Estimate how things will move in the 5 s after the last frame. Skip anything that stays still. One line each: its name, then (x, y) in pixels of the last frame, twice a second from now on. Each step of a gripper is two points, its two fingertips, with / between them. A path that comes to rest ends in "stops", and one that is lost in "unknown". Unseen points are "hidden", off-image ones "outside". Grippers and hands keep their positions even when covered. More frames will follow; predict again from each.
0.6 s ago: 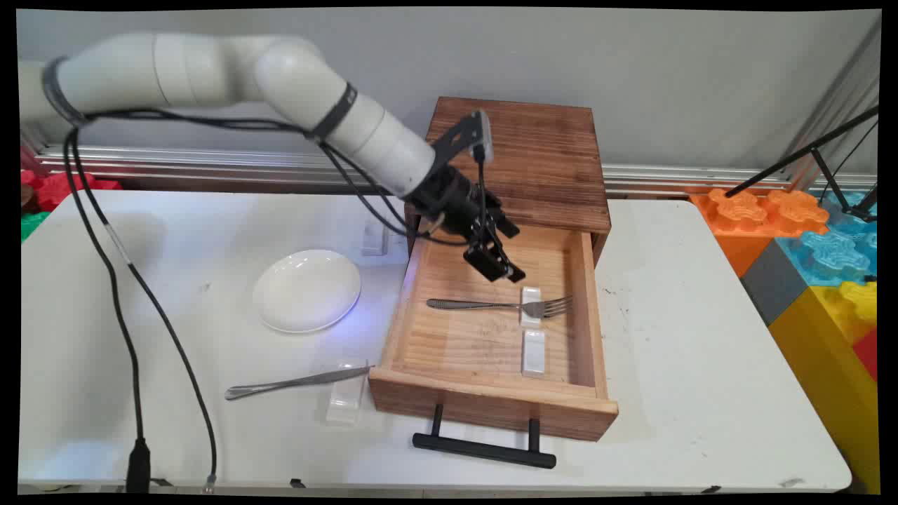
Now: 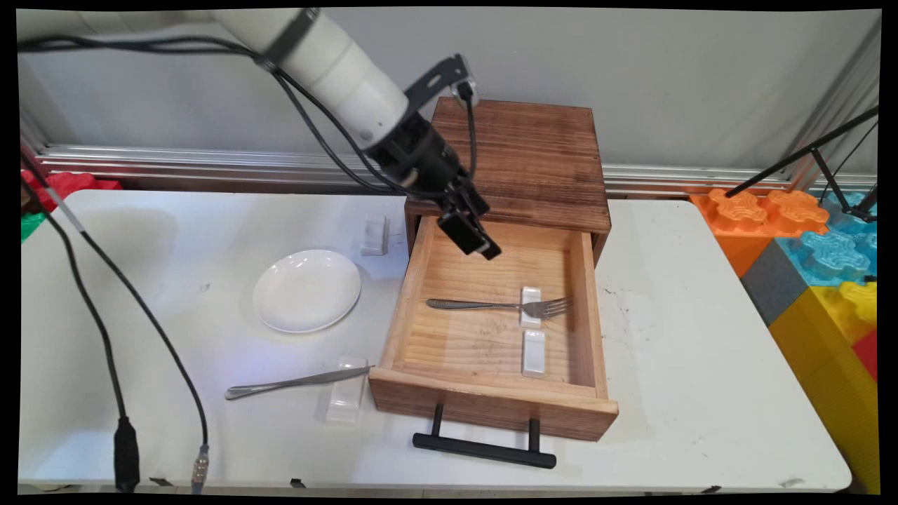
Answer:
black robot gripper: (495, 252)/(485, 209) (424, 269)/(418, 222) (352, 285)/(350, 234) (284, 305)/(287, 250) (224, 332)/(233, 274) (222, 363)/(233, 304) (243, 381)/(254, 323) (269, 394)/(279, 338) (287, 398)/(295, 345) (294, 402)/(302, 350) (299, 397)/(305, 358)

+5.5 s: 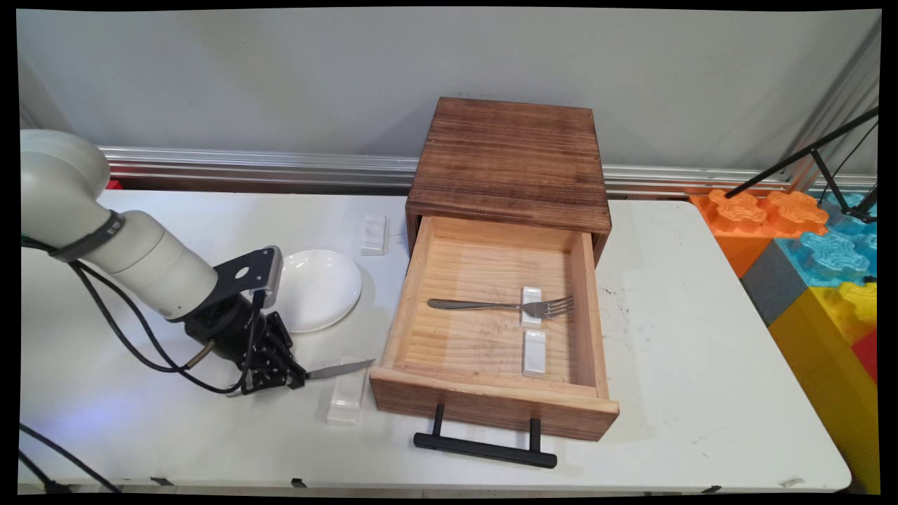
silver table knife: (300, 377) (296, 366) (292, 345) (309, 315) (352, 297) (407, 293) (463, 289) (492, 303) (500, 321) (498, 334) (499, 341)
black robot gripper: (300, 383)/(305, 375) (296, 372)/(300, 364) (292, 352)/(297, 342) (309, 322)/(314, 312) (351, 304)/(355, 294) (405, 301)/(408, 290) (459, 298)/(462, 287) (489, 311)/(491, 299) (496, 329)/(497, 318) (494, 341)/(496, 331) (495, 348)/(497, 338)

